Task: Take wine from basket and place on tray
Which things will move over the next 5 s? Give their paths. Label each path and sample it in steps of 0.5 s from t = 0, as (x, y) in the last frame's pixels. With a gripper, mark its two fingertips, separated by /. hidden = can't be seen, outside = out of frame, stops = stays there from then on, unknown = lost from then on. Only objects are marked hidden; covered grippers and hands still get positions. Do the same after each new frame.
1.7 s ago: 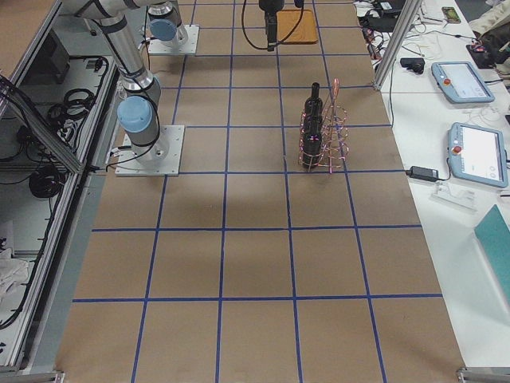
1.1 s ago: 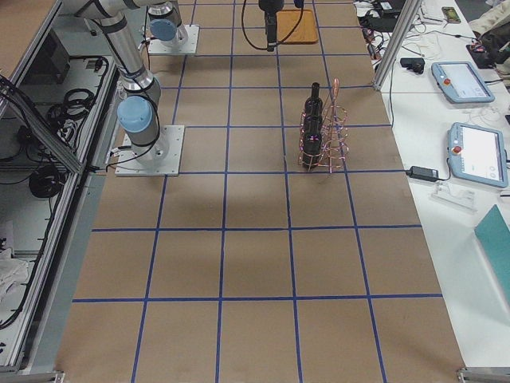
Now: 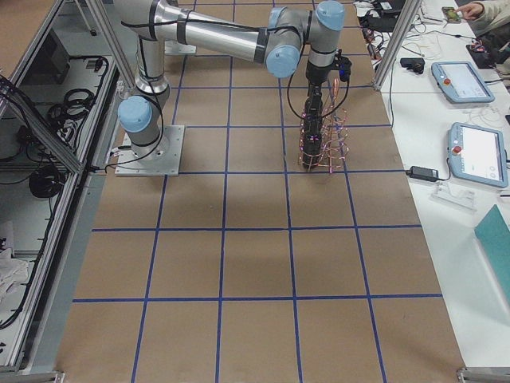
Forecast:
dark wine bottle: (313, 126) (313, 126) (313, 126) (313, 125) (315, 120) (310, 96) (294, 74) (286, 65) (280, 60) (275, 56) (275, 59)
left gripper (near arm): (314, 101)/(314, 95) (315, 102)/(315, 97) (316, 104)/(316, 100) (317, 105)/(317, 101) (318, 97)/(318, 94) (310, 69)/(310, 66) (294, 47)/(294, 44) (286, 38)/(286, 35) (279, 35)/(279, 32) (274, 32)/(274, 29) (274, 35)/(274, 32)

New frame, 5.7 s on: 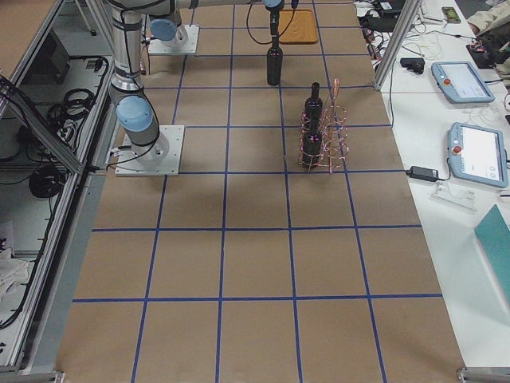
dark wine bottle: (274, 62) (274, 62) (274, 62) (274, 62) (274, 62) (275, 59) (283, 39) (291, 17) (294, 12) stops
left gripper (near arm): (274, 38)/(274, 35) (277, 42)/(277, 39) (280, 46)/(280, 43) (281, 48)/(281, 44) (279, 47)/(279, 43) (277, 47)/(277, 43) (276, 48)/(276, 44) (275, 50)/(275, 46) (274, 52)/(274, 48) (272, 54)/(272, 50) (271, 56)/(271, 52)

